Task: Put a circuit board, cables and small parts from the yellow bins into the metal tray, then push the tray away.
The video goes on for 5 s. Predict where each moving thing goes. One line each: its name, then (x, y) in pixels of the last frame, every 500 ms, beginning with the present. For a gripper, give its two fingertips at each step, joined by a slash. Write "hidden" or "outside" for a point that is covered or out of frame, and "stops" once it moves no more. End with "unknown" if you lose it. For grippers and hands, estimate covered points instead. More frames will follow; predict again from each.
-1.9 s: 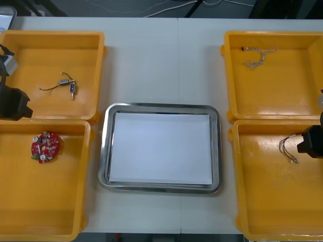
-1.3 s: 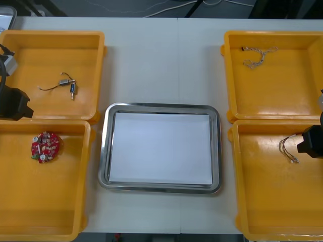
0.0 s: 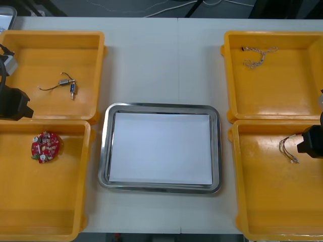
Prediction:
robot's left gripper: (31, 115)/(12, 113) (31, 115)/(12, 113) (31, 115)/(12, 113) (31, 115)/(12, 113) (31, 124)/(12, 123) (29, 124)/(11, 124) (19, 136)/(1, 133) (16, 140)/(0, 133) (13, 146)/(0, 136) (11, 151)/(3, 137) (18, 150)/(9, 137)
robot's right gripper: (299, 150)/(319, 151) (299, 150)/(319, 151) (299, 150)/(319, 151) (299, 150)/(319, 151) (299, 151)/(320, 153) (299, 148)/(317, 147) (299, 145)/(315, 141) (298, 152)/(312, 145) (290, 158)/(303, 152) (290, 162)/(304, 155) (286, 164)/(299, 157)

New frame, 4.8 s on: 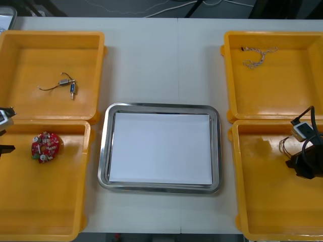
red round circuit board: (45, 147) (45, 147) (45, 147) (45, 147) (45, 147) (45, 147) (45, 147) (45, 147) (44, 147) (35, 149) (22, 151)
multicolored wire harness: (292, 146) (292, 146) (292, 145) (294, 146) (298, 153) (301, 162) (301, 166) (299, 167) (297, 168) stops
robot's left gripper: (13, 148)/(5, 133) (25, 156)/(17, 143) (25, 163)/(17, 150) (34, 166)/(26, 153) (39, 164)/(31, 152) (39, 165)/(33, 154) (39, 164)/(33, 155) (40, 164)/(34, 155) (38, 160)/(37, 158) (38, 160)/(36, 159) (14, 166)/(13, 164)
robot's right gripper: (287, 164)/(301, 157) (286, 163)/(297, 158) (290, 159)/(292, 158) (301, 159)/(301, 159) (310, 168)/(311, 168) (318, 190)/(319, 189) (309, 198)/(319, 194) (304, 194)/(320, 188) (296, 173)/(314, 176) (293, 164)/(311, 173) (288, 161)/(304, 173)

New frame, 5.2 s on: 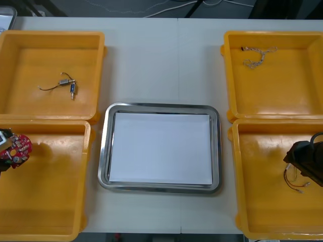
red round circuit board: (15, 151) (14, 152) (14, 146) (26, 139) (46, 134) (59, 127) (69, 125) (80, 125) (96, 129) (109, 136) (120, 143)
multicolored wire harness: (296, 168) (296, 168) (296, 168) (295, 168) (292, 166) (291, 165) (294, 160) (302, 153) (308, 142) (309, 137) (300, 140)
robot's left gripper: (8, 166)/(7, 164) (4, 167)/(3, 165) (5, 163)/(3, 161) (23, 155)/(21, 154) (44, 151)/(42, 149) (59, 143)/(57, 142) (70, 143)/(67, 142) (79, 142)/(77, 141) (98, 142)/(96, 141) (109, 152)/(106, 152) (119, 156)/(117, 155)
robot's right gripper: (285, 161)/(300, 173) (278, 163)/(292, 174) (272, 165)/(286, 176) (272, 164)/(285, 175) (277, 167)/(281, 170) (278, 167)/(278, 168) (287, 162)/(287, 162) (302, 160)/(302, 160) (314, 152)/(314, 152) (307, 151)/(307, 151) (301, 152)/(301, 152)

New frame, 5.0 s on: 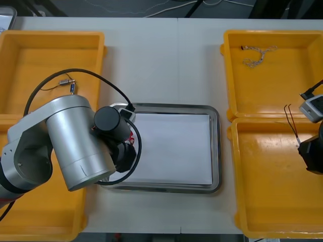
red round circuit board: (120, 143) (127, 150) (130, 158) hidden hidden hidden (129, 157) stops
multicolored wire harness: (300, 140) (286, 148) (283, 150) (283, 150) (283, 150) (283, 150) (275, 149) (251, 149) (222, 152) (194, 161) (179, 165)
robot's left gripper: (119, 156)/(117, 155) (127, 162)/(125, 161) (130, 173)/(128, 172) (130, 174)/(128, 173) (135, 173)/(121, 167) (137, 171)/(121, 164) (127, 156)/(110, 150) (100, 128)/(82, 123) (71, 113)/(52, 112) (58, 98)/(39, 95) (59, 90)/(41, 90)
robot's right gripper: (301, 152)/(301, 152) (289, 160)/(289, 160) (286, 162)/(286, 161) (286, 162)/(286, 161) (286, 162)/(286, 161) (286, 162)/(286, 161) (281, 158)/(281, 158) (255, 157)/(255, 156) (230, 155)/(230, 155) (207, 165)/(207, 165) (195, 173)/(195, 173)

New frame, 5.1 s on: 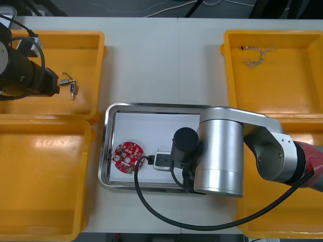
small solenoid with wire: (72, 87) (72, 87) (72, 87) (72, 87) (72, 87) (72, 87) (72, 87) (72, 87) (72, 87) (70, 89) (65, 88)
robot's left gripper: (58, 91)/(40, 91) (66, 86)/(49, 88) (78, 84)/(63, 85) (76, 85)/(62, 87) (80, 88)/(66, 89) (85, 88)/(72, 89) (83, 88)/(70, 88) (79, 89)/(68, 89) (75, 90)/(71, 90) (75, 95)/(70, 95) (71, 93)/(66, 92)
robot's right gripper: (193, 172)/(193, 171) (187, 170)/(187, 170) (180, 181)/(182, 164) (193, 182)/(194, 163) (210, 162)/(218, 145) (238, 132)/(254, 124) (258, 107)/(278, 110) (270, 82)/(289, 87) (282, 65)/(299, 70) (276, 58)/(291, 64) (259, 52)/(272, 59)

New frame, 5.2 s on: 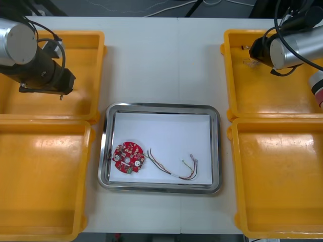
small solenoid with wire: (63, 87) (53, 81) (47, 75) (50, 71) (65, 87) hidden hidden hidden hidden hidden hidden
white twisted cable: (258, 55) (258, 55) (258, 55) (257, 55) (255, 56) (257, 64) (262, 73) (259, 79) (256, 83) stops
robot's left gripper: (68, 91)/(63, 91) (58, 85)/(52, 85) (51, 82)/(46, 82) (54, 76)/(48, 75) (68, 90)/(62, 89) (86, 112)/(80, 111) (103, 121)/(98, 120) (114, 128)/(109, 127) (120, 127)/(115, 126) (127, 126)/(122, 126) (128, 126)/(123, 126)
robot's right gripper: (255, 52)/(268, 58) (251, 59)/(264, 65) (251, 59)/(263, 65) (252, 63)/(256, 64) (257, 65)/(257, 65) (262, 69)/(262, 69) (270, 80)/(270, 80) (263, 80)/(279, 84) (266, 83)/(282, 84) (264, 83)/(280, 85) (257, 87)/(272, 89)

